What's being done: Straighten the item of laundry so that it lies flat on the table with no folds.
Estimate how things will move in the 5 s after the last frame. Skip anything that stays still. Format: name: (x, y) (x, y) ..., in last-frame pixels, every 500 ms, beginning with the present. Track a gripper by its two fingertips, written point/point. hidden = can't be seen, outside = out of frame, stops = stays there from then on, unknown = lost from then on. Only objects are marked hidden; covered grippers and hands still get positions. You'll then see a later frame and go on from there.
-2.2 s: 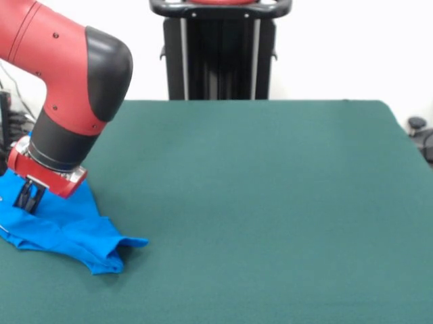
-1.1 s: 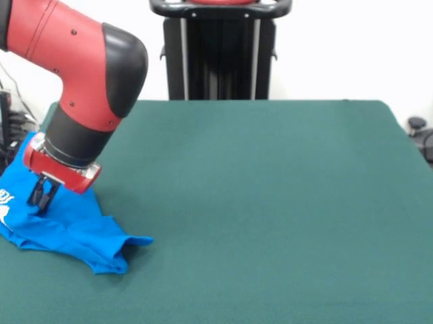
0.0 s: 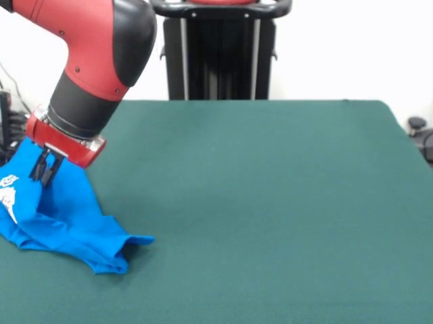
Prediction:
blue printed T-shirt: (53, 212) (53, 211) (54, 211) (56, 209) (59, 208) (62, 208) (65, 207) (67, 206) (76, 205) (81, 202) (83, 202)
gripper: (41, 186)/(41, 186) (57, 182)/(57, 182) (68, 172)/(68, 172) (76, 165)/(76, 165) (93, 165)/(93, 165) (104, 164)/(104, 164) (107, 161)/(107, 161) (113, 157)/(113, 157) (143, 155)/(143, 155) (149, 151)/(149, 151) (151, 150)/(151, 150)

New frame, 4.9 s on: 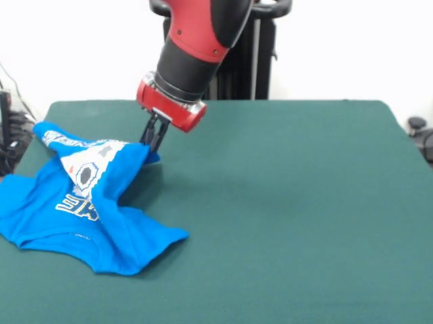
blue printed T-shirt: (82, 202) (87, 200) (96, 196) (99, 195) (104, 194) (112, 190) stops
gripper: (149, 150)/(149, 150) (158, 151)/(158, 151) (188, 148)/(188, 148) (197, 145)/(197, 145) (199, 145)/(199, 145) (214, 144)/(214, 144) (218, 143)/(218, 143) (217, 143)/(217, 143) (198, 152)/(194, 149) (194, 158)/(177, 144) (187, 157)/(170, 142)

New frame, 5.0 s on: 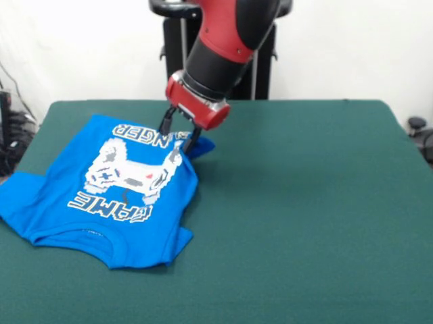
gripper: (180, 152)/(163, 138) (173, 138)/(155, 124) (175, 132)/(156, 118) (170, 133)/(151, 119) (152, 137)/(135, 122) (155, 148)/(138, 133) (154, 159)/(137, 144) (145, 164)/(128, 149) (145, 189)/(126, 173) (155, 200)/(136, 184) (162, 198)/(143, 183)

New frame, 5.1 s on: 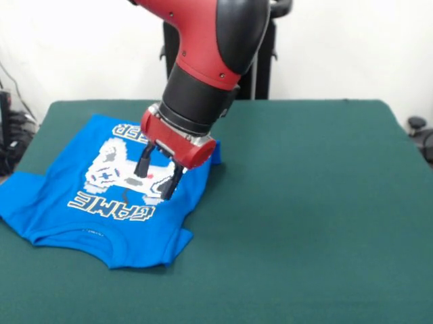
gripper: (162, 198)/(143, 182) (158, 197)/(138, 180) (151, 201)/(131, 184) (150, 205)/(129, 188) (151, 209)/(131, 191) (152, 212)/(132, 195) (152, 213)/(132, 196) (152, 214)/(132, 197) (161, 219)/(139, 202) (165, 226)/(143, 208) (168, 237)/(146, 220)

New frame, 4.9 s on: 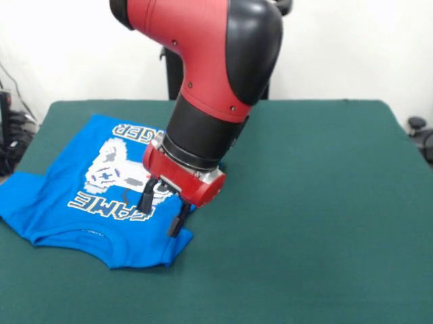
gripper: (168, 238)/(147, 221) (170, 241)/(148, 224) (170, 241)/(148, 224) (173, 243)/(152, 226) (178, 243)/(156, 226) (182, 250)/(160, 234) (182, 258)/(160, 241) (181, 259)/(160, 243) (182, 259)/(160, 242) (183, 256)/(161, 239) (183, 249)/(160, 232)

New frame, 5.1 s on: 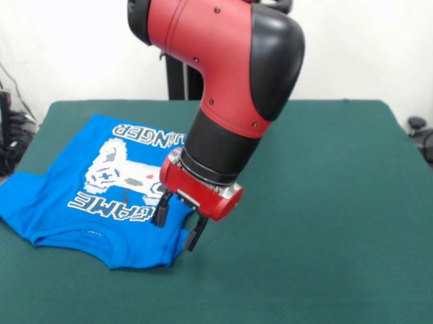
gripper: (184, 250)/(161, 232) (183, 246)/(159, 228) (182, 244)/(159, 227) (178, 243)/(156, 225) (178, 243)/(155, 225) (177, 243)/(154, 225) (174, 240)/(152, 222) (173, 244)/(152, 227) (171, 246)/(150, 229) (171, 247)/(151, 230) (174, 250)/(153, 234)

